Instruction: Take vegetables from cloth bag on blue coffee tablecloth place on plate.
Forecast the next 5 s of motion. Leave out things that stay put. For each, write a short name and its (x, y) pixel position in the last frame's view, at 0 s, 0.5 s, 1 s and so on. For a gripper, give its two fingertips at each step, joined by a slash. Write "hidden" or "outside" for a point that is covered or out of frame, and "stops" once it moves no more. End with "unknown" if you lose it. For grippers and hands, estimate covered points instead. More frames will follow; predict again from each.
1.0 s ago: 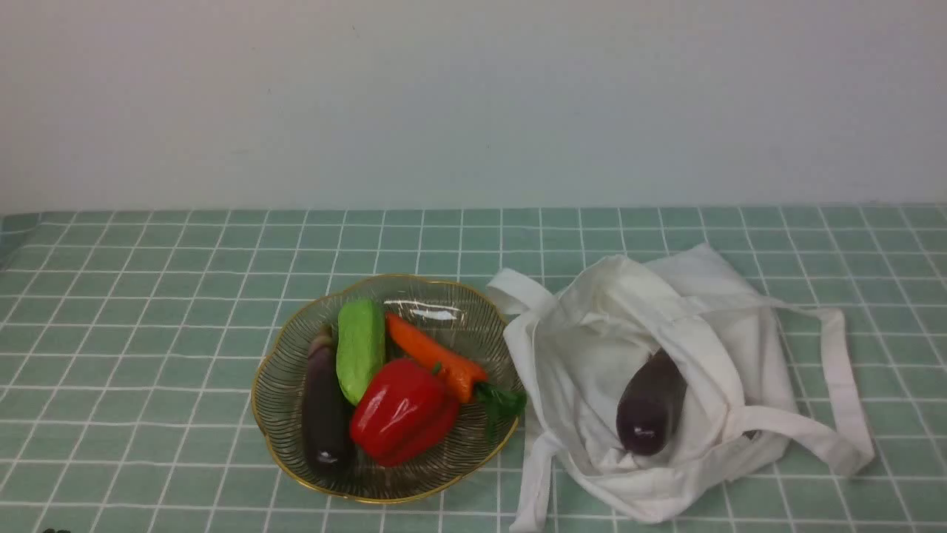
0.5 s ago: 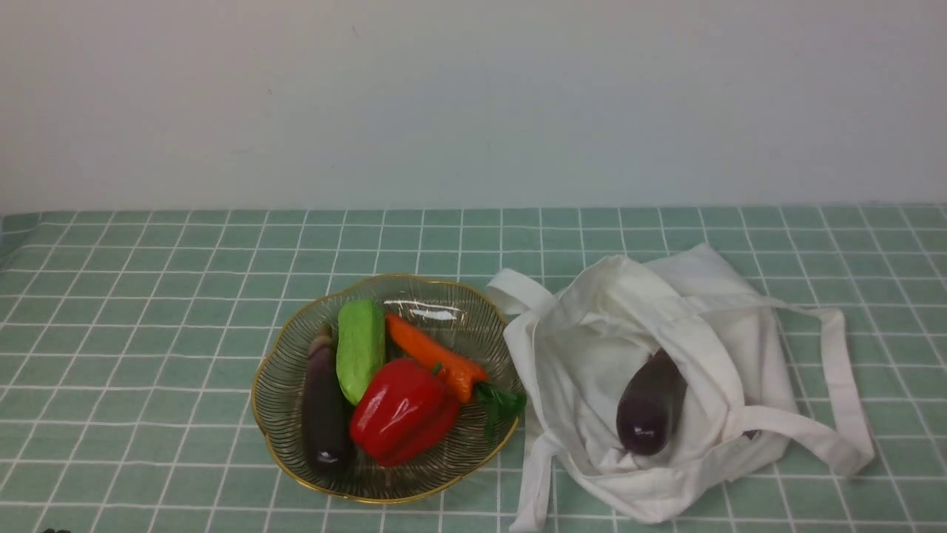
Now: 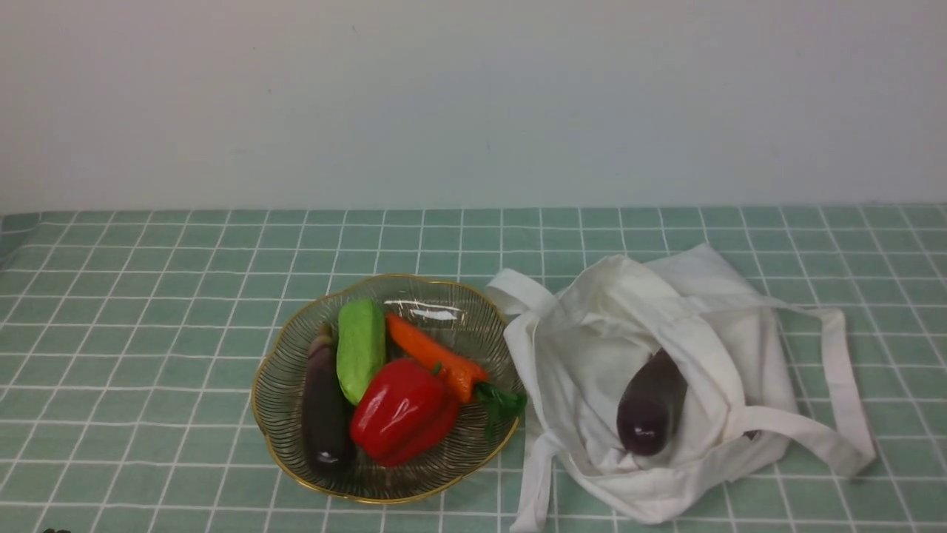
plump purple eggplant: (653, 400) (653, 400) (653, 400) (653, 400) (620, 393) (566, 381) (512, 369) (410, 340) (451, 330) (471, 335) (471, 335)
robot's right gripper: outside outside (734, 321)/(735, 321) (636, 404)/(698, 407) (603, 398)/(676, 409) (614, 406)/(661, 412) (492, 372)/(537, 372) (373, 354)/(412, 338) (434, 347)/(470, 319) (507, 242)/(536, 225) outside

